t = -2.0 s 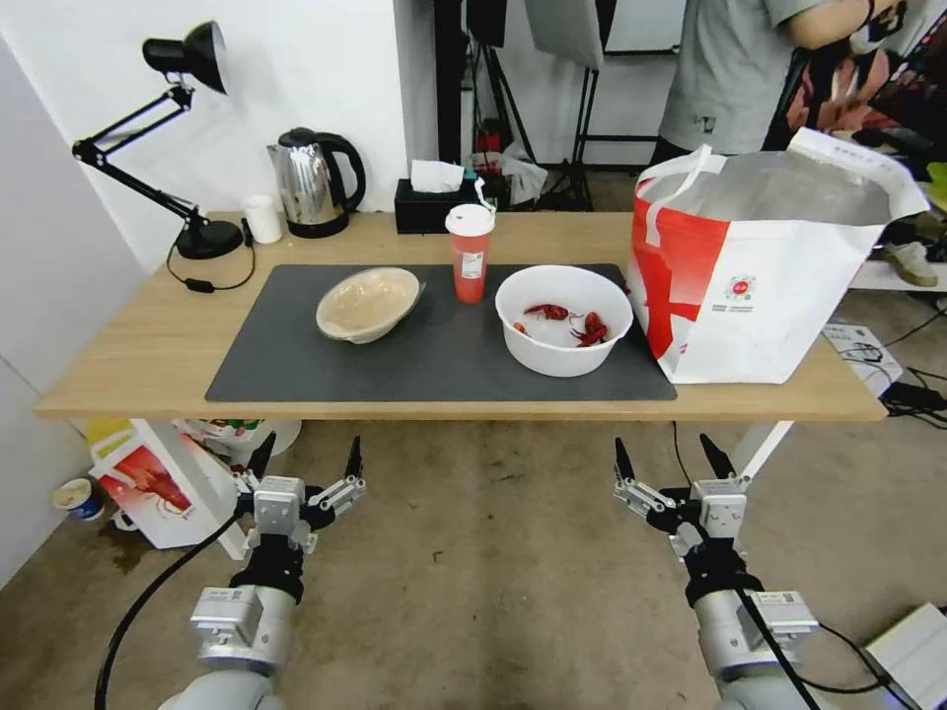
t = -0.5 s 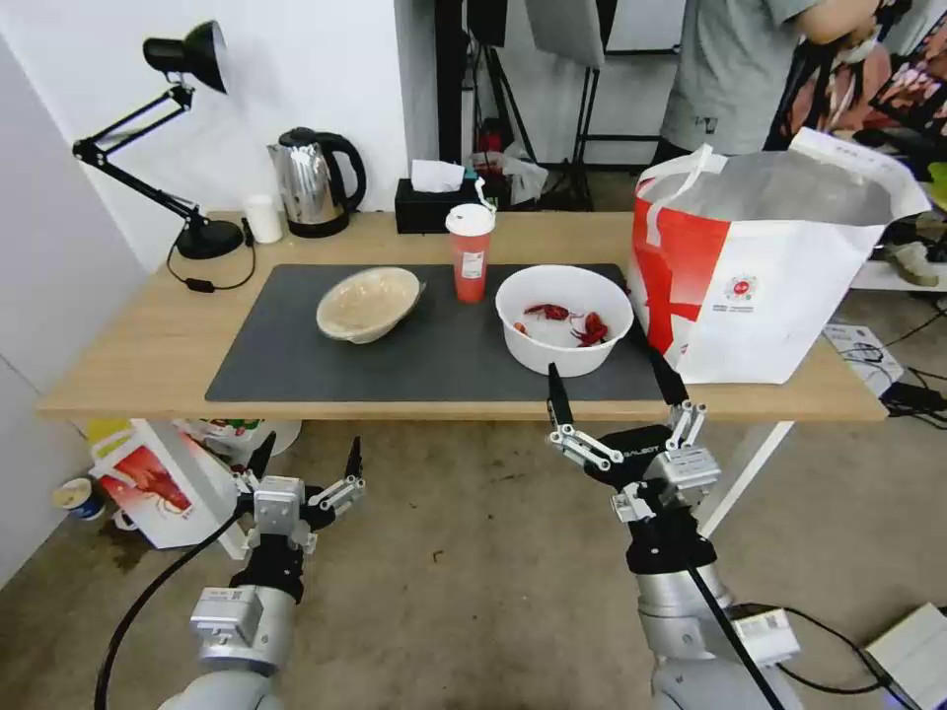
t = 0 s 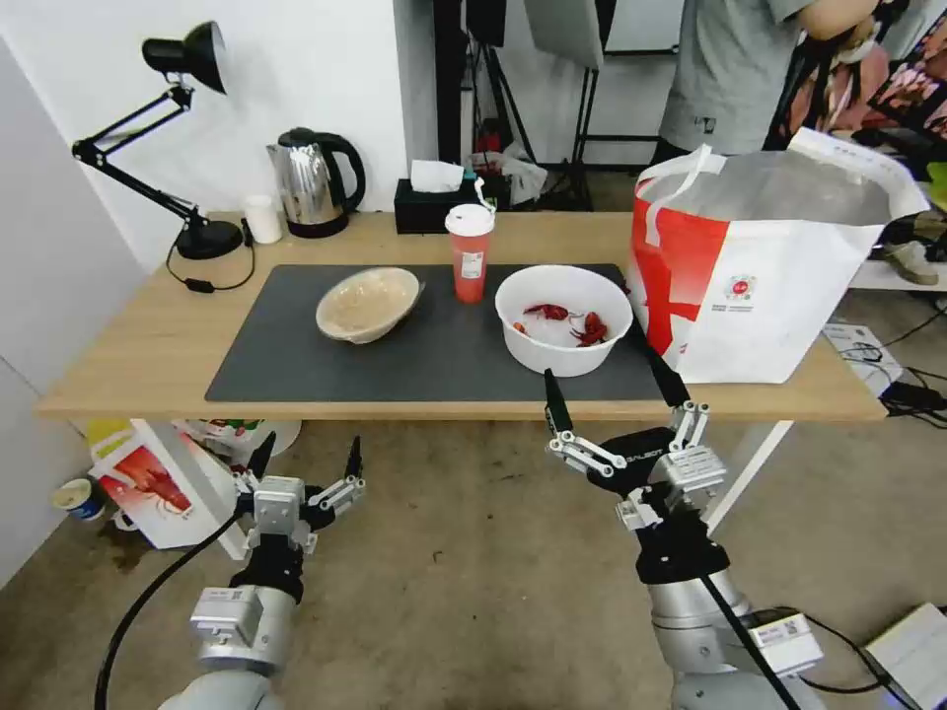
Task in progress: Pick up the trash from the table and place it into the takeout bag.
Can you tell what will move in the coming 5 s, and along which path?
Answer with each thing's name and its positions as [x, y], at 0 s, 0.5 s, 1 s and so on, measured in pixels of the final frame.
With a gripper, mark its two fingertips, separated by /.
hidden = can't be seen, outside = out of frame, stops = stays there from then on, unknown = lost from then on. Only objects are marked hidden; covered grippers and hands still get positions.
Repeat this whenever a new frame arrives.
robot's right gripper: [646, 350]/[548, 372] [672, 338]/[583, 365] [659, 274]/[579, 318] [642, 247]/[574, 307] [623, 221]/[572, 285] [591, 208]/[554, 269] [577, 220]/[550, 283] [548, 228]/[550, 295] [533, 266]/[553, 327] [554, 285]/[584, 342] [564, 284]/[594, 340]

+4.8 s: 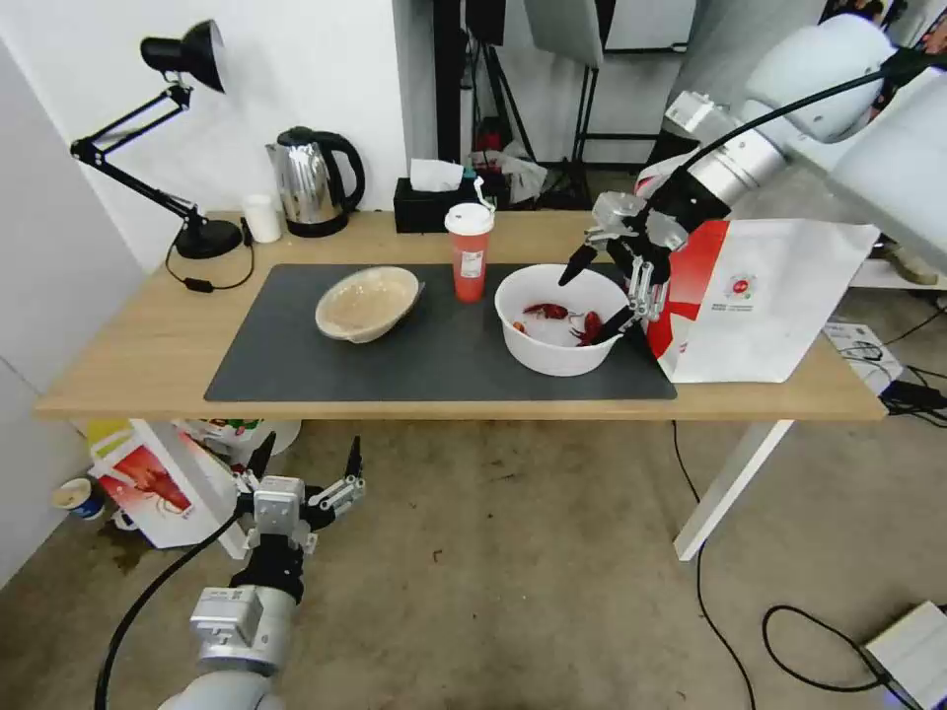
robot's right gripper: [561, 286]/[592, 341] [575, 287]/[602, 340] [584, 293]/[608, 343] [585, 267]/[610, 317] [580, 295]/[606, 344] [574, 309]/[599, 356] [569, 330]/[594, 376] [565, 340]/[589, 386] [567, 337]/[590, 382] [575, 320]/[597, 366] [593, 318]/[611, 362]

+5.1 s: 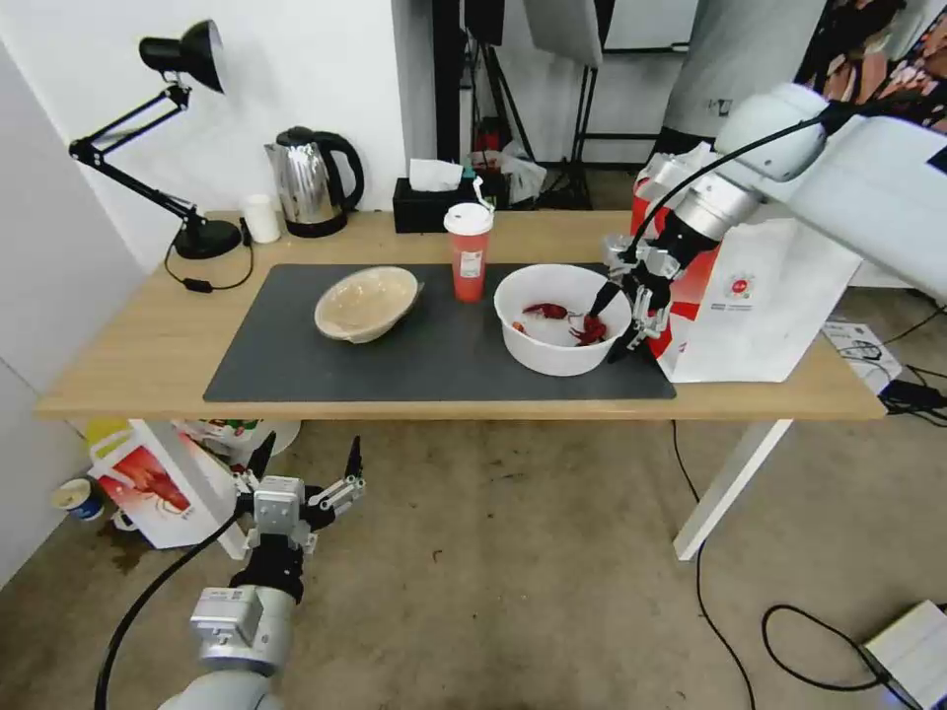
white plastic bowl with crayfish: [564, 318] [564, 318] [564, 318] [564, 318] [564, 318] [564, 318] [563, 320] [562, 321] [562, 317] [559, 305] [559, 285]
robot's right gripper: [592, 317]/[610, 360] [581, 315]/[594, 356] [573, 322]/[585, 361] [573, 328]/[585, 368] [569, 332]/[582, 372] [568, 347]/[574, 368] [568, 352]/[568, 354] [571, 350]/[571, 351] [572, 338]/[572, 338] [567, 308]/[567, 308] [568, 277]/[568, 278]

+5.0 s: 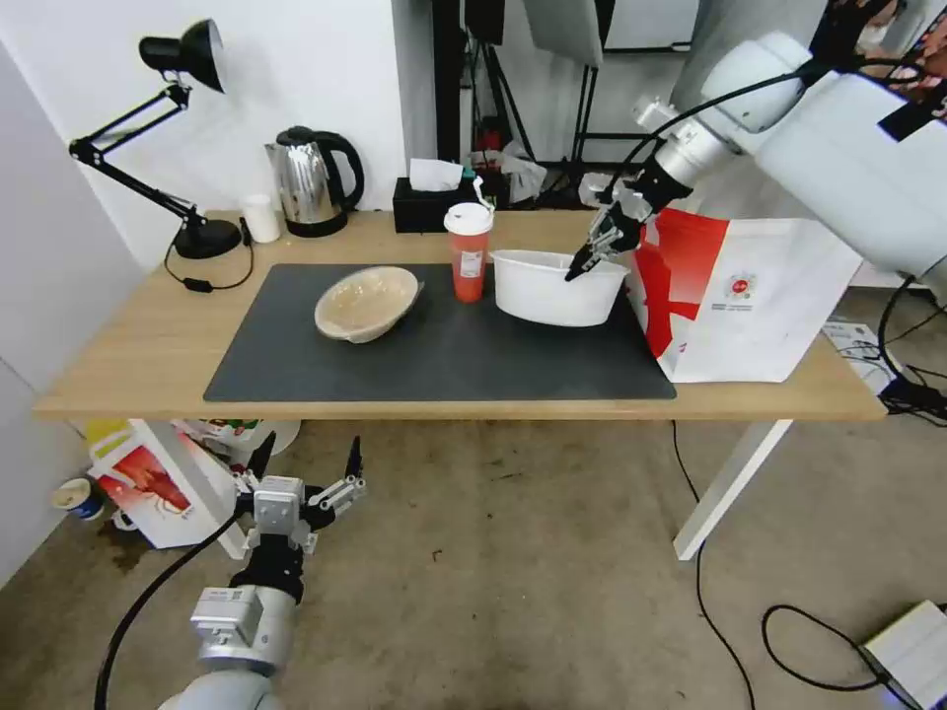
white plastic bowl with crayfish: [559, 285] [555, 228] [551, 171] [578, 117] [635, 74] [709, 88] [753, 132] [774, 163] [778, 175] [769, 185] [761, 196]
robot's right gripper: [568, 277]/[568, 278] [573, 237]/[573, 237] [568, 160]/[568, 160] [580, 87]/[580, 87] [659, 53]/[659, 53] [733, 63]/[733, 63] [775, 121]/[775, 122] [786, 158]/[786, 158] [785, 184]/[785, 184] [777, 186]/[776, 192] [782, 150]/[777, 184]

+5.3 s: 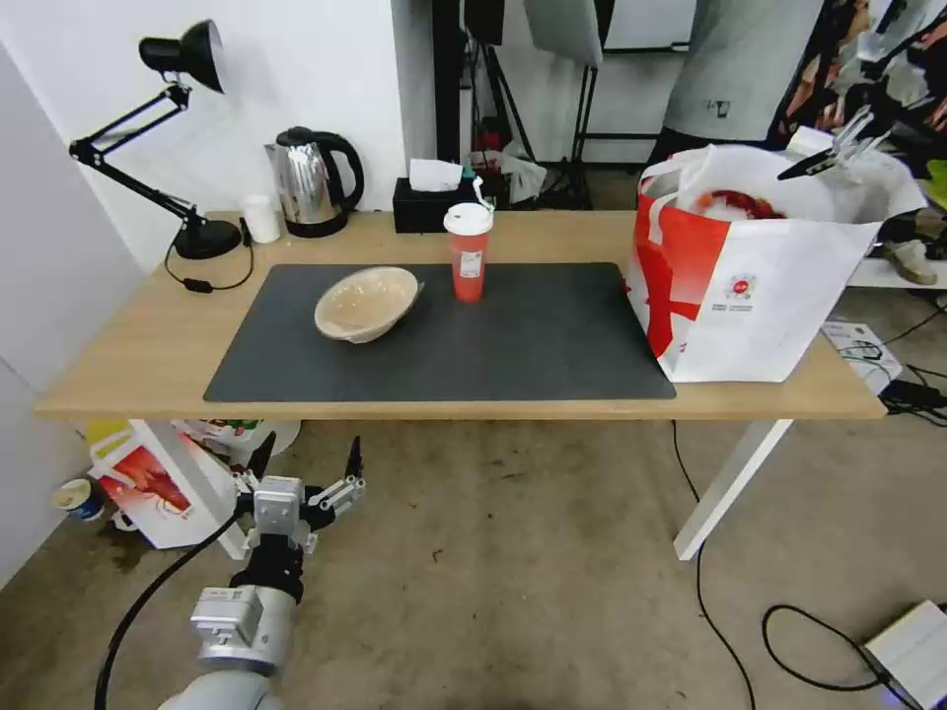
robot's right gripper: [788, 123]/[780, 175] [792, 91]/[783, 148] [768, 21]/[743, 81] outside/[682, 22] [762, 70]/[667, 103] [753, 153]/[656, 181] [763, 249]/[662, 265] [724, 345]/[628, 351] [674, 393]/[582, 402] [637, 441]/[552, 452] [633, 447]/[549, 458]

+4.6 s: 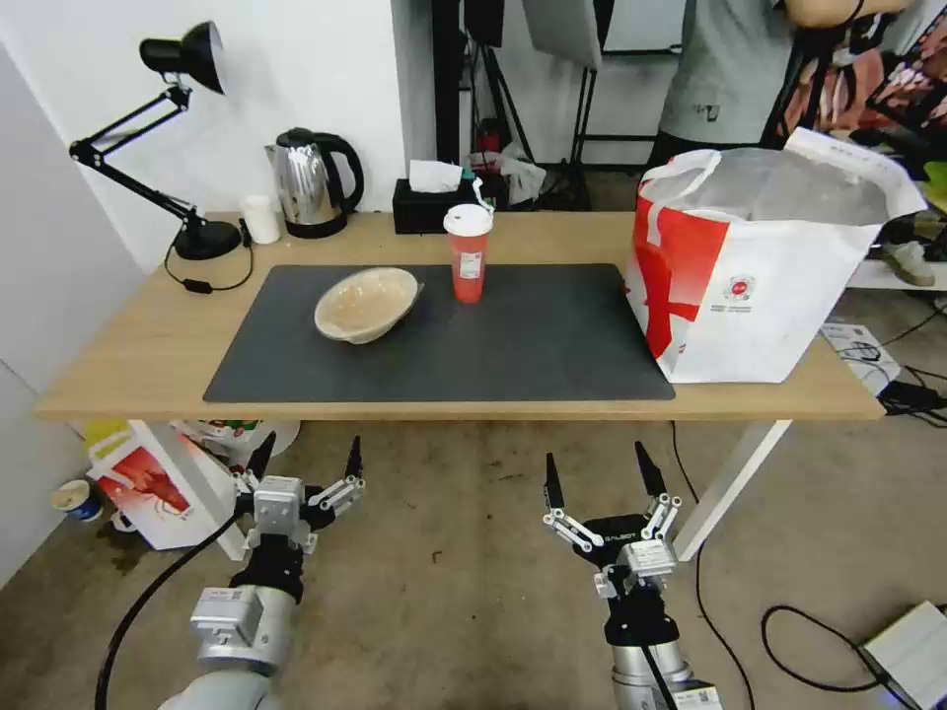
robot's right gripper: [635, 444]/[550, 455] [633, 446]/[549, 457] [633, 446]/[549, 456] [652, 356]/[566, 380] [643, 273]/[565, 315] [588, 236]/[522, 278] [552, 229]/[493, 258] [544, 237]/[486, 260] [530, 256]/[475, 278] [530, 261]/[476, 283] [526, 263]/[474, 282]

